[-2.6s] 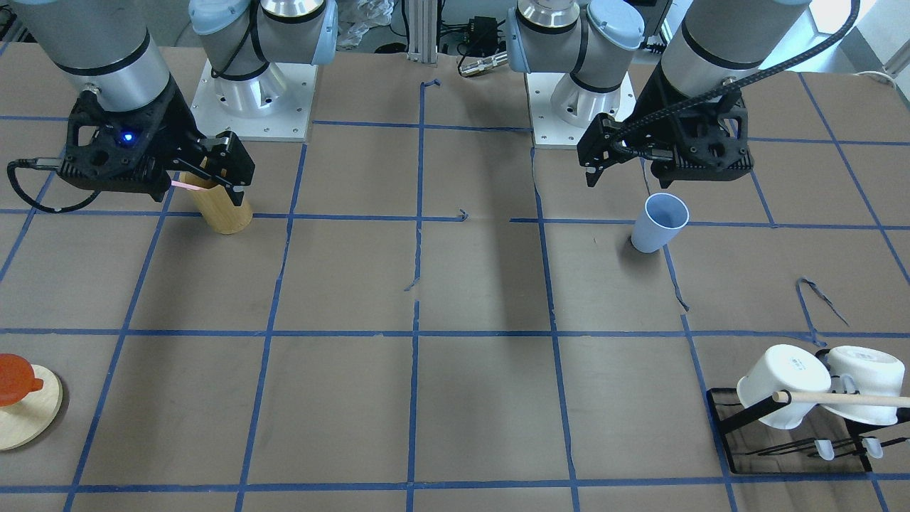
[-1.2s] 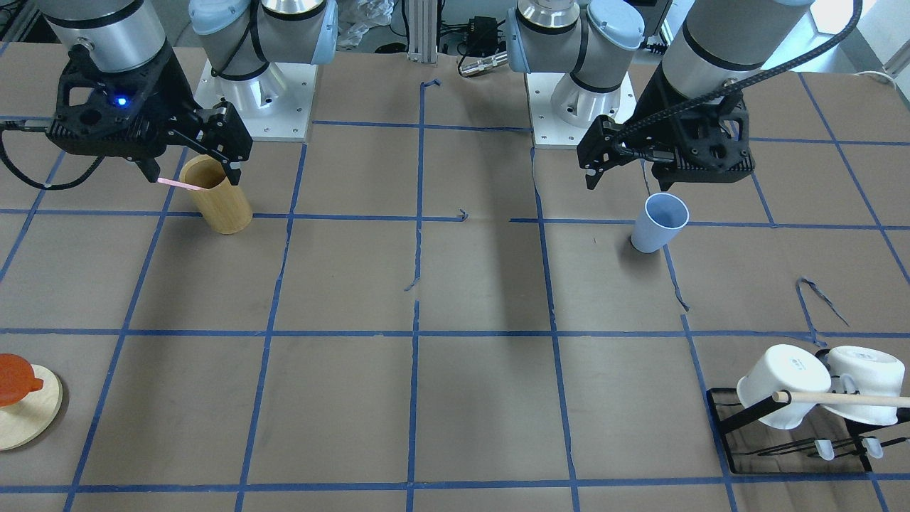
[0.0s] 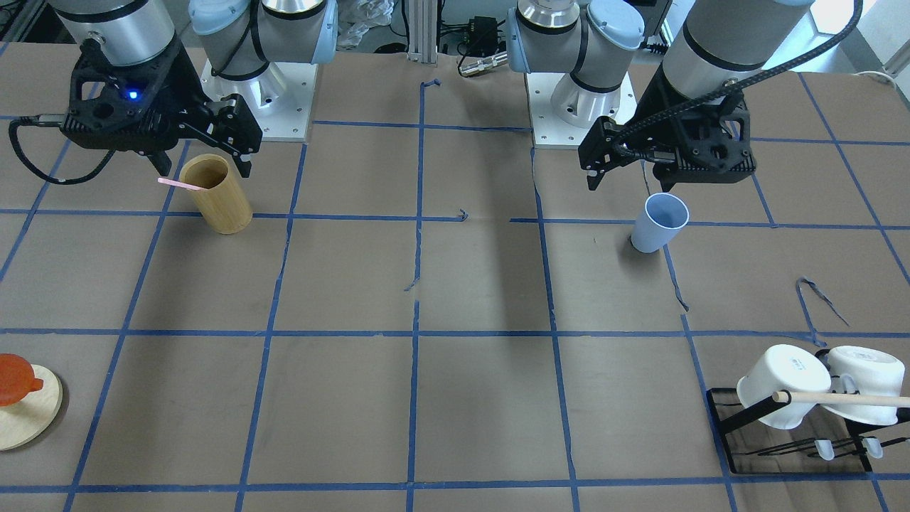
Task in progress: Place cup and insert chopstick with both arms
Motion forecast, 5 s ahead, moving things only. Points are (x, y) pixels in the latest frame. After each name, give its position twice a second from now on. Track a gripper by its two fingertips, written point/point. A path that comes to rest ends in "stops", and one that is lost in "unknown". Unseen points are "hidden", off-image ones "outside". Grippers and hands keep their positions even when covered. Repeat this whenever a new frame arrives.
robot's left gripper: (660, 187)/(593, 186) (659, 187)/(593, 187) (659, 188)/(593, 187) (674, 199)/(609, 196) (693, 246)/(636, 237) (680, 251)/(628, 242) (686, 249)/(636, 241) (676, 247)/(638, 242) (655, 246)/(651, 245) (656, 246)/(656, 246) (664, 237)/(664, 237)
robot's right gripper: (246, 177)/(173, 175) (251, 179)/(179, 178) (255, 180)/(185, 179) (250, 183)/(181, 180) (209, 192)/(142, 182) (191, 196)/(136, 181) (194, 195)/(151, 182) (184, 191)/(169, 187) (184, 192)/(170, 188) (178, 190)/(173, 188) (168, 184)/(163, 182)

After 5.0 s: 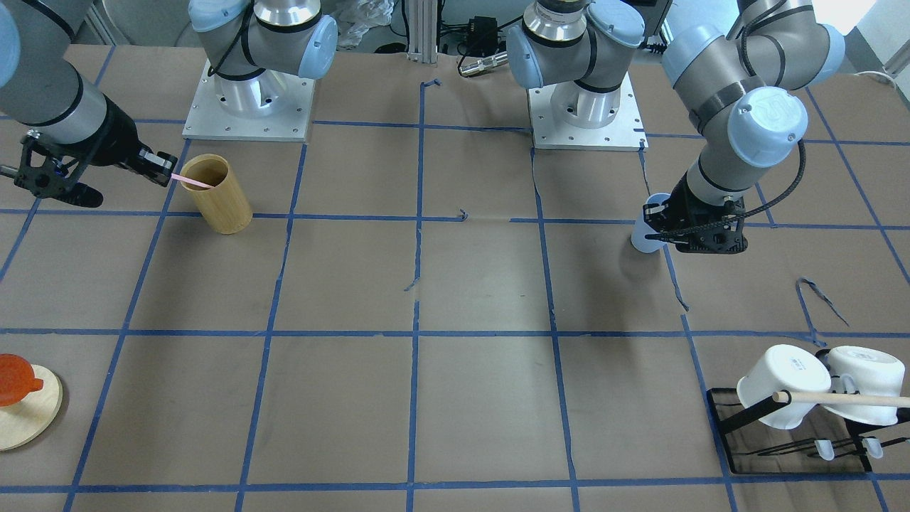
light blue cup: (658, 223) (658, 223) (658, 223) (658, 223) (658, 224) (659, 230) (659, 237) (591, 270) (524, 303) (471, 328) (451, 331)
pink chopstick: (199, 185) (175, 174) (168, 177) (223, 207) (295, 231) (312, 232) (328, 233) (324, 235) (319, 236) (315, 238) (311, 238)
robot's left gripper: (664, 236)/(664, 236) (667, 223)/(652, 224) (675, 210)/(626, 214) (660, 204)/(614, 207) (642, 205)/(621, 206) (643, 211)/(640, 211) (641, 220)/(638, 220) (585, 248)/(582, 248) (507, 289)/(504, 290) (451, 309)/(448, 310) (428, 312)/(425, 313)
robot's right gripper: (167, 182)/(161, 180) (136, 162)/(131, 160) (122, 160)/(116, 158) (186, 199)/(180, 197) (274, 204)/(268, 202) (299, 207)/(292, 205) (315, 204)/(308, 203) (313, 206)/(306, 205) (305, 210)/(298, 209) stops

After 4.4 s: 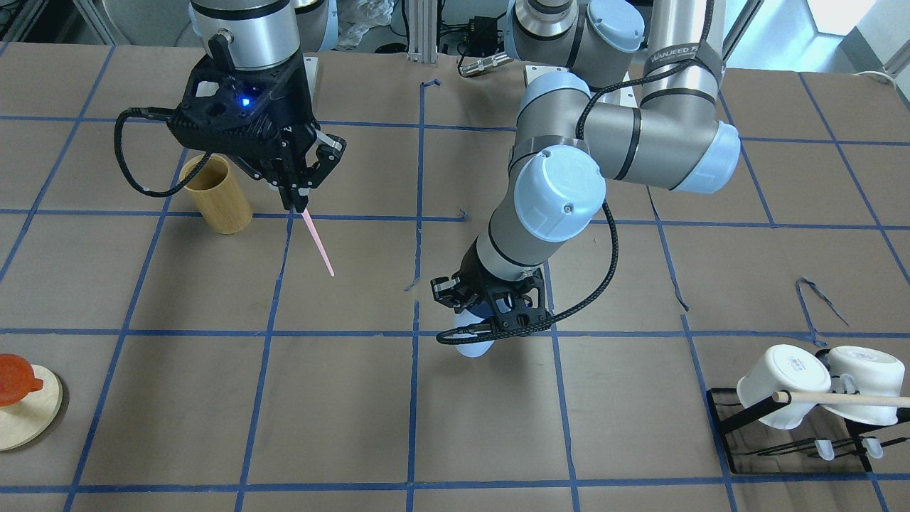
light blue cup: (476, 327) (457, 330) (437, 334) (429, 337) (424, 340) stops
pink chopstick: (316, 238) (312, 238) (309, 238) (311, 237) (314, 236) (327, 242) (356, 257) (385, 272) (401, 277) (417, 280) (421, 274)
robot's left gripper: (463, 306)/(460, 307) (432, 312)/(429, 313) (423, 314)/(420, 314) (427, 315)/(411, 317) (449, 311)/(394, 315) (490, 292)/(433, 292) (554, 262)/(495, 259) (631, 214)/(571, 207) (649, 185)/(587, 182) stops
robot's right gripper: (302, 210)/(295, 209) (300, 210)/(293, 209) (296, 210)/(290, 209) (295, 210)/(288, 209) (298, 207)/(291, 206) (305, 211)/(298, 210) (329, 230)/(322, 229) (368, 240)/(361, 240) (393, 237)/(386, 237) (402, 246)/(395, 247) (406, 239)/(400, 239)

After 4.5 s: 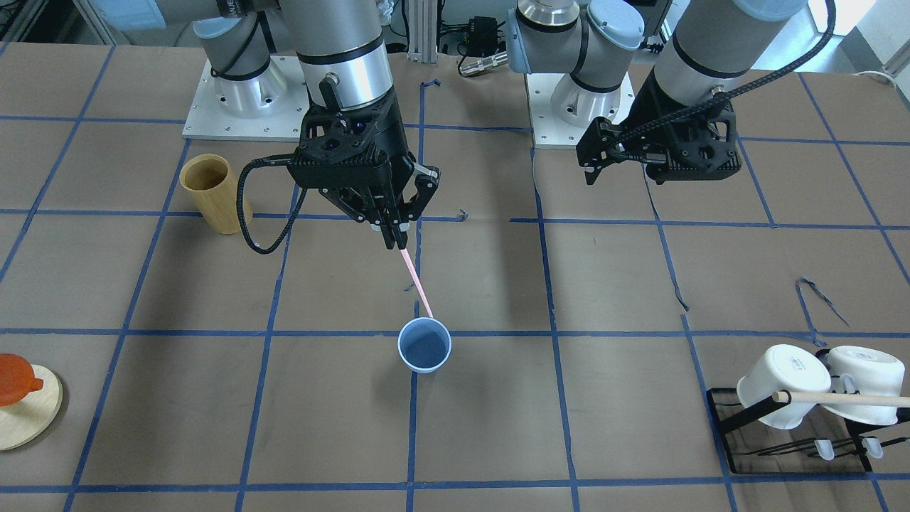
pink chopstick: (417, 280) (421, 274) (425, 269) (425, 270) (413, 288) (402, 306) (400, 310) stops
robot's left gripper: (653, 180)/(591, 181) (652, 183)/(590, 185) (647, 184)/(586, 186) (641, 184)/(580, 187) (641, 184)/(580, 185) (640, 184)/(580, 184) (641, 184)/(580, 184) (636, 180)/(576, 180) stops
robot's right gripper: (402, 246)/(395, 246) (406, 239)/(399, 239) (420, 224)/(414, 223) (408, 236)/(401, 235) (402, 255)/(396, 255) (384, 270)/(378, 270) (382, 271)/(368, 269) (399, 265)/(340, 258) (373, 235)/(305, 229) (291, 201)/(220, 202) (249, 167)/(177, 168)

